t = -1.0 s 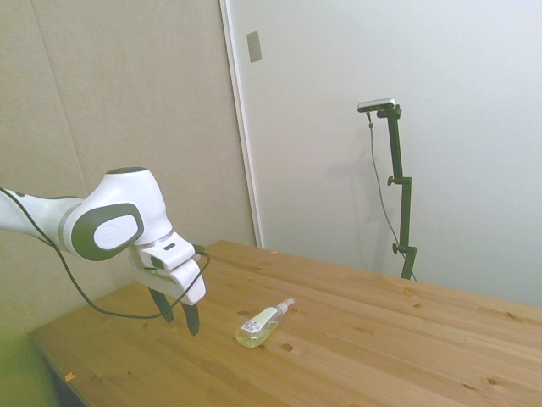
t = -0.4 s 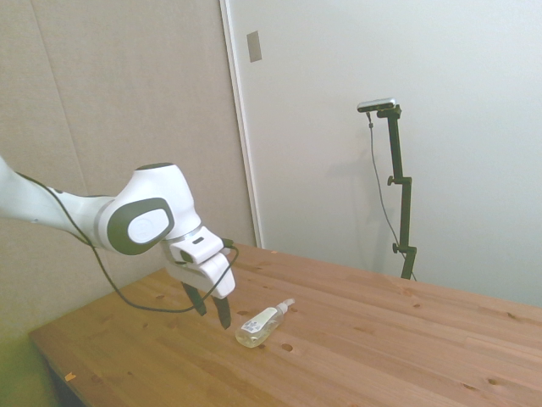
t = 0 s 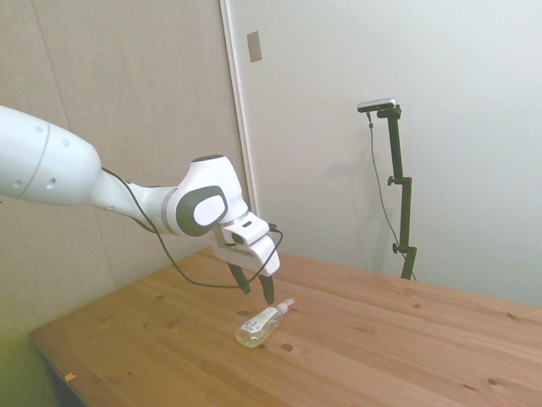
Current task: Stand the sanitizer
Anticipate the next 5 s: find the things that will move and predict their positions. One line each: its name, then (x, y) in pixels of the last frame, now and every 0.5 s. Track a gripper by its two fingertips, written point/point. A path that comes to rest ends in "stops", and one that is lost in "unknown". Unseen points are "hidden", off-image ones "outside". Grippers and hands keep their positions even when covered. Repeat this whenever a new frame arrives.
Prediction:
clear sanitizer pump bottle: (263, 325) (263, 325) (263, 325) (263, 325) (264, 325) (267, 320) (278, 308) (291, 302) (299, 301) (307, 301) (315, 300)
gripper: (267, 301)/(246, 291) (294, 300)/(274, 291) (302, 310)/(282, 301) (302, 313)/(283, 303) (299, 311)/(288, 305) (296, 307)/(295, 305) (310, 290)/(310, 289) (317, 273)/(317, 273) (305, 263)/(306, 263) (307, 264)/(307, 264) (317, 261)/(317, 261)

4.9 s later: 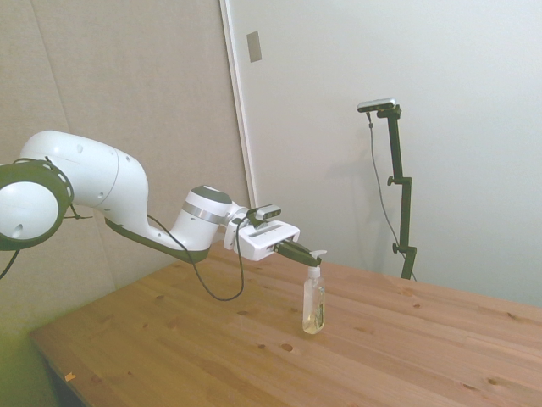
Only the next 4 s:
gripper: (315, 261)/(315, 261) (322, 264)/(322, 264) (322, 265)/(323, 264) (318, 269)/(325, 263) (313, 270)/(324, 259) (307, 272)/(319, 258) (302, 275)/(307, 260) (269, 286)/(265, 272) (242, 299)/(228, 287)

